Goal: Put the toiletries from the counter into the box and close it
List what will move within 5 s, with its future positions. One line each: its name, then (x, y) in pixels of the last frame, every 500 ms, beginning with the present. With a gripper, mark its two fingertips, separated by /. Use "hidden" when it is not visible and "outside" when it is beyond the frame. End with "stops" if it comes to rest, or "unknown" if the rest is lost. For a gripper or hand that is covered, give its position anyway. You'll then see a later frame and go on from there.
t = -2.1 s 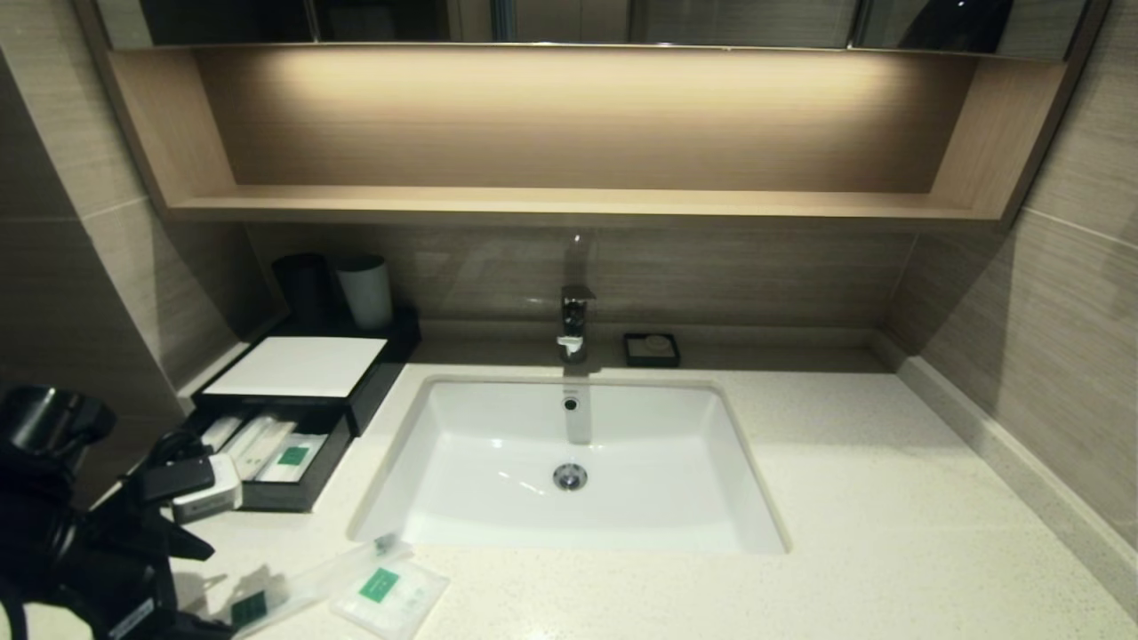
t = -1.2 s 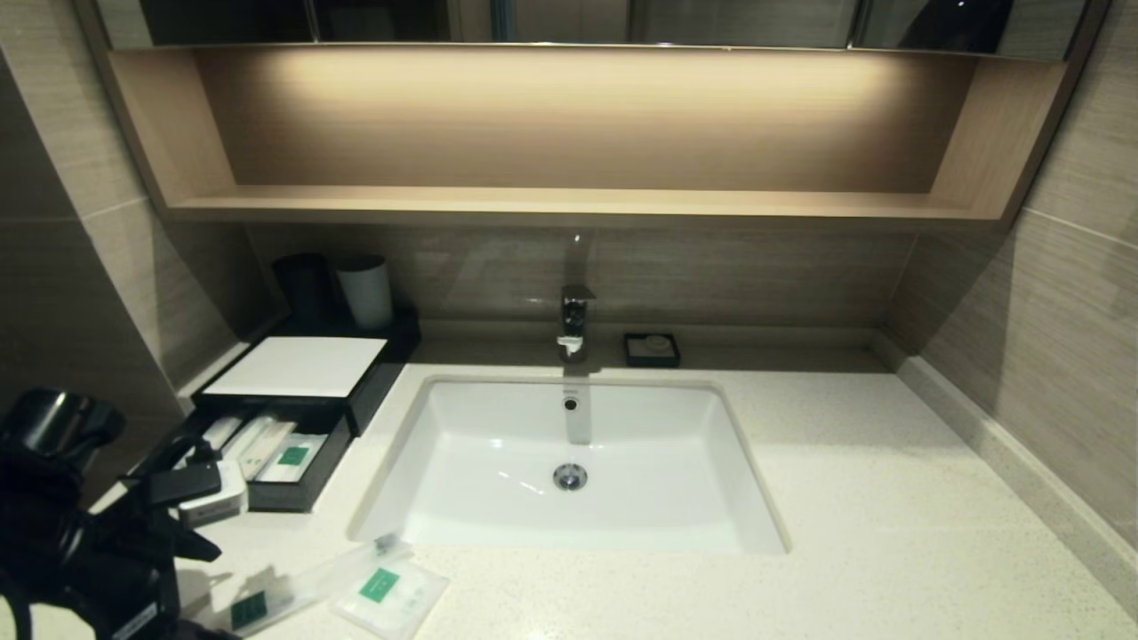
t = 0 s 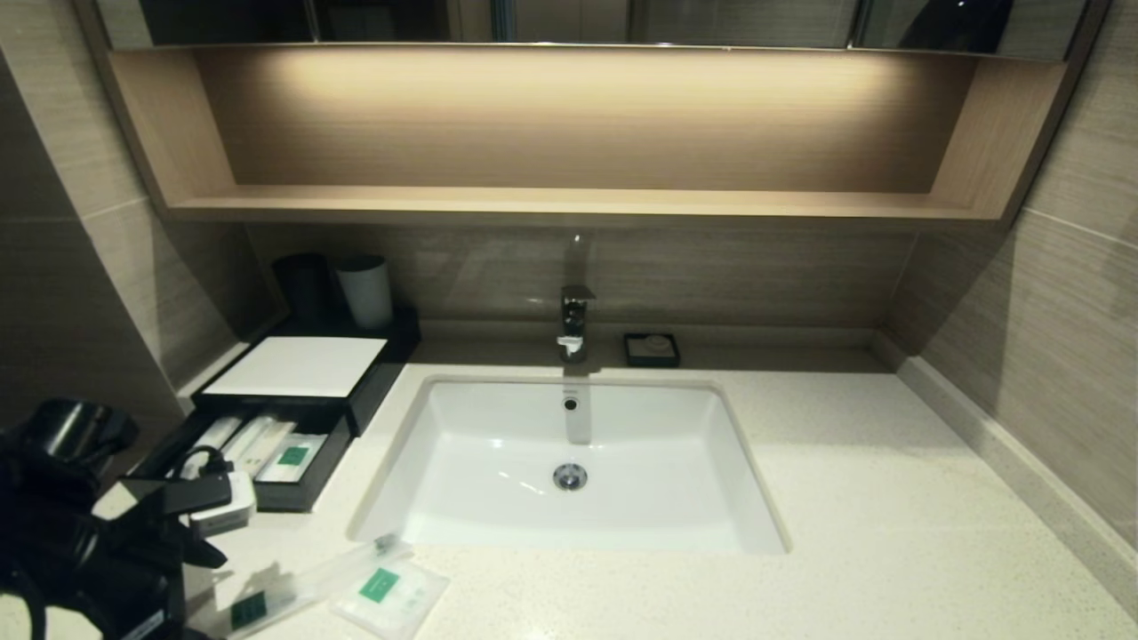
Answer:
long clear toiletry packet: (306, 585) (306, 585) (306, 585) (306, 585) (306, 585) (306, 583) (306, 578) (306, 573) (306, 568) (300, 546) (293, 480)
robot's left gripper: (220, 565)/outside (221, 566)/outside (224, 561)/outside (225, 558)/outside (226, 556)/outside (228, 558)/outside (234, 564)/(248, 637) (241, 592)/(243, 605) (244, 592)/(246, 605) (233, 581)/(236, 593) (240, 517)/(248, 522)

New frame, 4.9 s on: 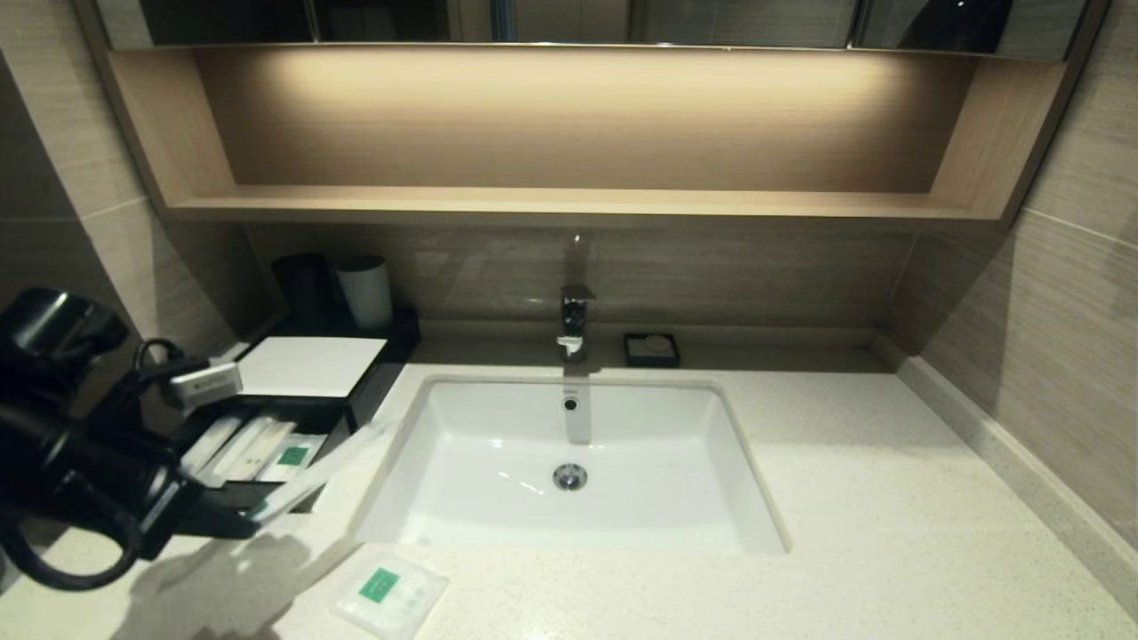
long clear toiletry packet: (299, 487) (259, 434) (195, 416) (165, 422) (137, 440) (135, 450) (138, 459) (141, 462) (149, 462) (162, 460) (171, 458)
robot's left gripper: (240, 527)/(248, 533) (227, 462)/(239, 461) (162, 449)/(176, 447) (133, 450)/(149, 448) (106, 466)/(123, 463) (91, 482)/(107, 479) (96, 496)/(112, 494) (106, 490)/(121, 489) (116, 486)/(131, 485) (135, 482)/(149, 481) (153, 472)/(167, 470)

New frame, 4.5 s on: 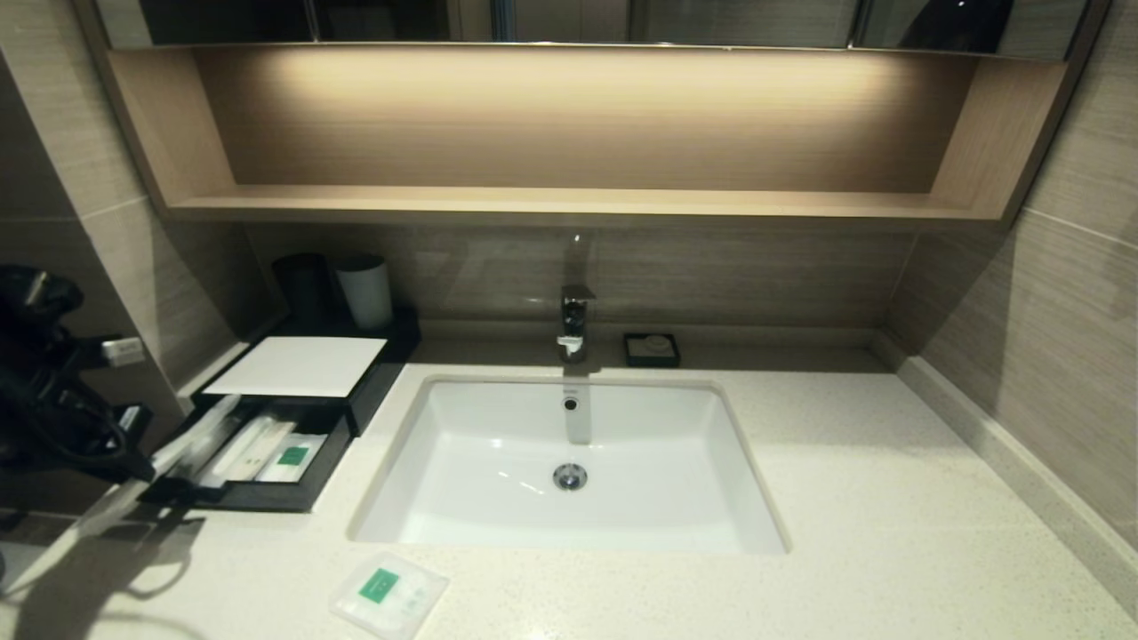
long clear toiletry packet: (162, 460) (171, 458) (180, 456) (188, 453) (196, 449) (205, 445) (208, 444) (210, 444) stops
robot's left gripper: (134, 483)/(148, 481) (152, 472)/(166, 470) (169, 467)/(179, 466) (180, 461)/(190, 459) (191, 455)/(201, 453) (201, 452)/(211, 450) (203, 441)/(212, 440) (207, 443)/(215, 441) (199, 445)/(224, 440) (174, 441)/(238, 428) (161, 438)/(241, 422)

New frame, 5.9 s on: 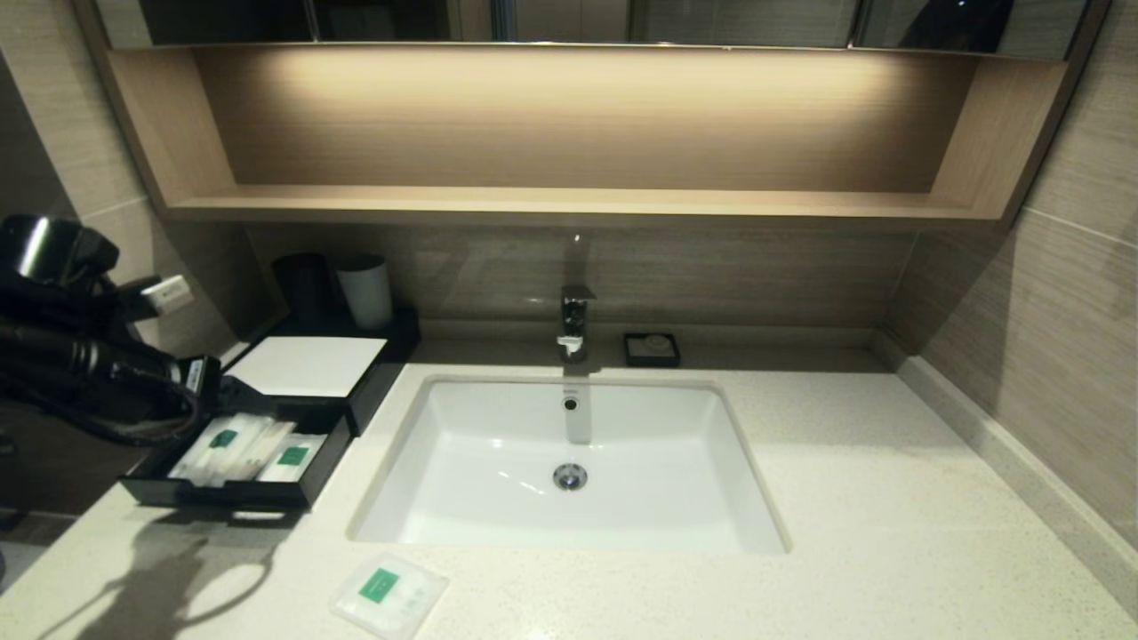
robot's left gripper: (198, 423)/(271, 412) (256, 445)/(259, 445) (297, 501)/(299, 501) (311, 556)/(313, 557) (315, 603)/(317, 605) outside (355, 618)/(357, 620) (390, 604)/(392, 605) (393, 584)/(395, 585) (406, 548)/(409, 549) (415, 510)/(417, 511)

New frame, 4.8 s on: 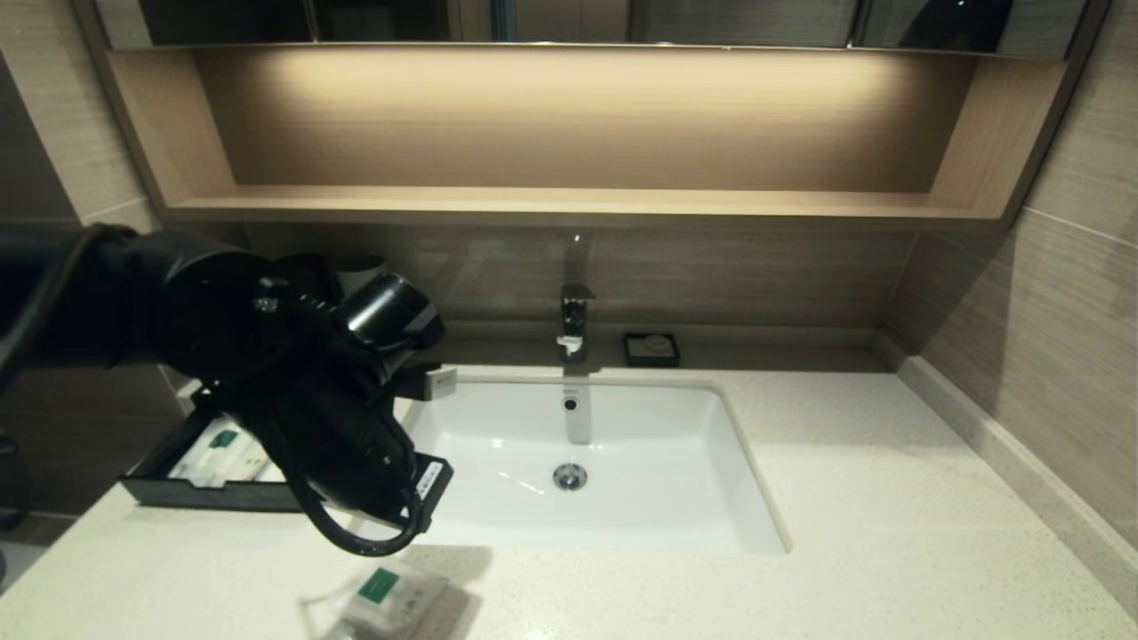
robot's left gripper: (418, 524)/(421, 524) (411, 518)/(413, 519) (414, 528)/(416, 530) (410, 542)/(412, 543) (403, 550)/(405, 551) (379, 545)/(419, 575) (367, 542)/(430, 589) (363, 544)/(434, 596) (359, 548)/(435, 600) (358, 551)/(435, 604) (358, 557)/(436, 609)

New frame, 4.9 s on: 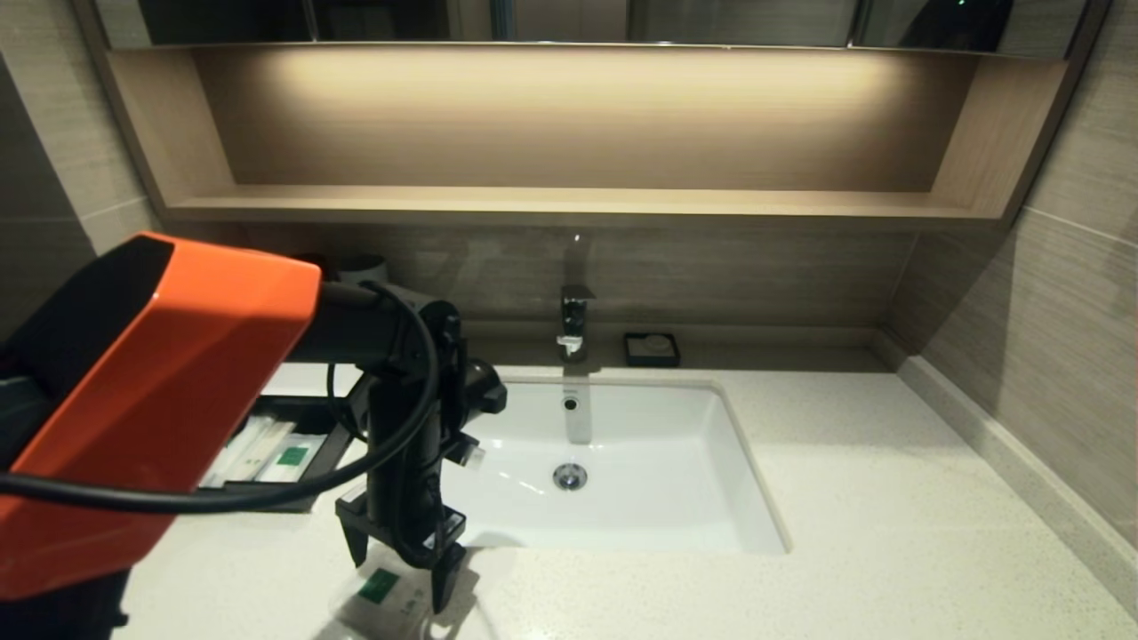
square white packet with green label: (389, 596) (389, 596) (389, 596) (389, 596) (388, 596) (387, 597) (381, 581) (365, 536) (307, 455) (283, 427) (284, 423)
robot's left gripper: (358, 556)/(436, 608) (358, 560)/(436, 610) (360, 563)/(439, 610) (360, 563)/(439, 609) (360, 563)/(439, 609) (377, 576)/(419, 599) (396, 584)/(398, 586) (383, 533)/(385, 534) (319, 440)/(322, 440) (294, 416)/(297, 415) (291, 411)/(293, 410)

